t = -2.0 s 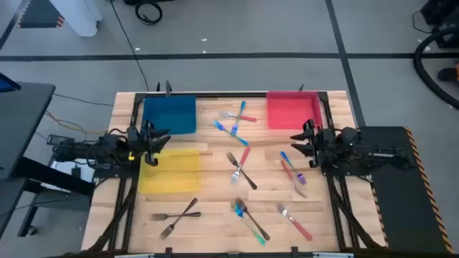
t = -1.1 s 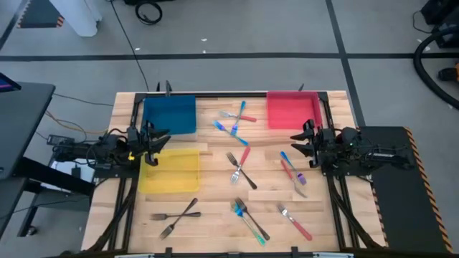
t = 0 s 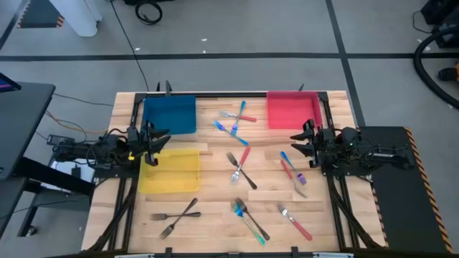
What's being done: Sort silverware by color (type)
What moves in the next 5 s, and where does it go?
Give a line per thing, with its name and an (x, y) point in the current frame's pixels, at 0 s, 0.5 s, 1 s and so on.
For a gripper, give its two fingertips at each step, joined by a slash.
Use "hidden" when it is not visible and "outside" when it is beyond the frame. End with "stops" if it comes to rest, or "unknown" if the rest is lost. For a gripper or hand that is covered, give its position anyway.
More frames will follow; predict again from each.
robot's right gripper: (291, 144)/(290, 137) (291, 141)/(290, 134) (294, 136)/(293, 129) (292, 128)/(292, 123) (279, 146)/(278, 142) (280, 167)/(284, 164) (288, 173)/(293, 170) (288, 176)/(293, 173) (288, 175)/(290, 173) (270, 160)/(271, 159) (277, 101)/(278, 100)

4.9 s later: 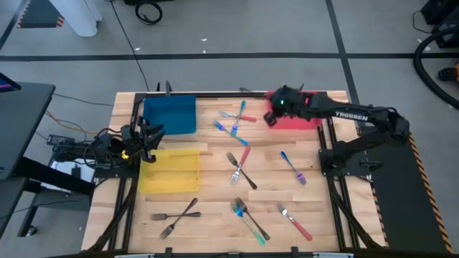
pink-handled fork: hidden (291, 100) (298, 111) (298, 113) (296, 115) stops
robot's left gripper: (164, 125)/(165, 131) (168, 128)/(169, 134) (165, 126)/(166, 132) (166, 126)/(167, 132) (169, 129)/(170, 135) (170, 133)/(171, 139) (178, 142)/(178, 149) (184, 169)/(183, 175) (178, 198)/(177, 204) (173, 213)/(173, 219) (173, 214)/(174, 220)
robot's right gripper: (272, 106)/(274, 105) (285, 100)/(286, 99) (293, 109)/(293, 108) (292, 112)/(293, 110) (289, 111)/(291, 107) (283, 110)/(286, 105) (276, 106)/(280, 102) (270, 107)/(274, 102) (270, 110)/(273, 105) stops

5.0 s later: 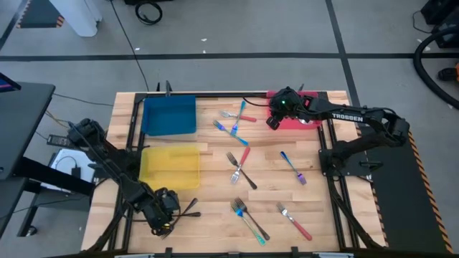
black fork: (175, 216) (175, 216) (176, 212) (173, 218) (175, 201) (169, 173) (171, 161) (171, 164) stops
robot's left gripper: (173, 214)/(174, 220) (174, 212)/(175, 217) (173, 215)/(173, 216) (170, 223)/(170, 223) (175, 205)/(175, 205) (165, 173)/(165, 173) (170, 159)/(170, 160) (169, 164)/(169, 165) (170, 164)/(171, 167) (186, 162)/(187, 166) (193, 157)/(193, 161)
robot's right gripper: (270, 111)/(274, 107) (270, 113)/(273, 108) (270, 113)/(273, 108) (270, 113)/(273, 108) (267, 116)/(271, 112) (265, 115)/(268, 111) (263, 113)/(266, 109) (263, 113)/(266, 109) (263, 113)/(266, 108) (253, 106)/(255, 100) (253, 94)/(255, 88)

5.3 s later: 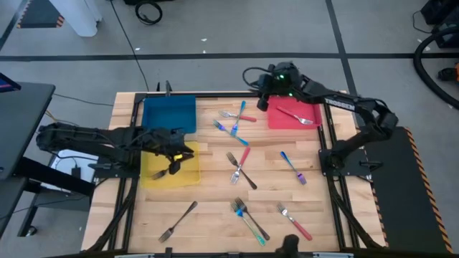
iridescent blue fork: (238, 119) (238, 119) (238, 119) (238, 119) (238, 119) (238, 120) (237, 122) (234, 117) (222, 101) (203, 94) (204, 102)
robot's left gripper: (194, 151)/(194, 156) (192, 146)/(193, 150) (192, 146)/(193, 150) (192, 146)/(193, 150) (193, 145)/(194, 149) (193, 145)/(194, 149) (193, 145)/(194, 149) (193, 143)/(194, 146) (194, 136)/(195, 140) (194, 121)/(196, 125) (190, 110)/(193, 115)
robot's right gripper: (249, 91)/(251, 85) (241, 105)/(240, 99) (237, 119)/(235, 114) (240, 122)/(237, 118) (239, 125)/(236, 121) (239, 126)/(235, 121) (238, 124)/(236, 121) (235, 118)/(235, 117) (216, 100)/(216, 99) (195, 92)/(195, 91) (199, 101)/(199, 100)

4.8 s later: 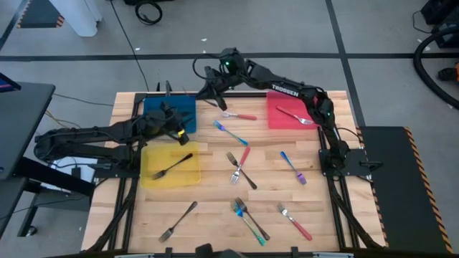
iridescent blue fork: (201, 98) (209, 108) (208, 115) (207, 115) (205, 116) (204, 116) (200, 106) (176, 108) (166, 112) (168, 116) (169, 121)
robot's left gripper: (191, 113)/(194, 117) (190, 103)/(195, 109) (198, 104)/(201, 111) (200, 106)/(202, 115) (201, 112)/(202, 116) (202, 113)/(202, 114) (199, 104)/(199, 104) (188, 98)/(188, 99) (177, 102)/(177, 102) (177, 105)/(178, 105) (174, 113)/(174, 113)
robot's right gripper: (197, 98)/(196, 97) (204, 108)/(203, 107) (204, 114)/(203, 113) (206, 115)/(205, 115) (202, 119)/(201, 119) (200, 117)/(200, 116) (200, 109)/(198, 105) (225, 81)/(223, 77) (247, 71)/(247, 67) (257, 71)/(257, 67) (258, 64)/(259, 59)

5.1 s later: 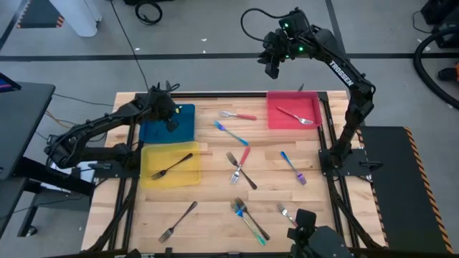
pink-handled fork: (238, 116) (238, 116) (238, 116) (238, 116) (238, 116) (238, 116) (237, 116) (237, 114) (240, 112) (256, 96) (279, 97)
robot's left gripper: (174, 112)/(174, 113) (175, 109)/(176, 112) (177, 104)/(180, 107) (190, 103)/(193, 107) (193, 106)/(195, 110) (193, 106)/(195, 110) (193, 107)/(195, 110) (192, 107)/(195, 111) (192, 107)/(195, 111) (192, 107)/(195, 111) (197, 113)/(199, 117)
robot's right gripper: (257, 63)/(259, 58) (257, 62)/(258, 58) (251, 68)/(251, 64) (239, 94)/(239, 90) (241, 109)/(241, 106) (240, 117)/(240, 113) (237, 118)/(237, 115) (238, 119)/(238, 115) (241, 116)/(241, 114) (254, 98)/(255, 96) (280, 98)/(281, 97)

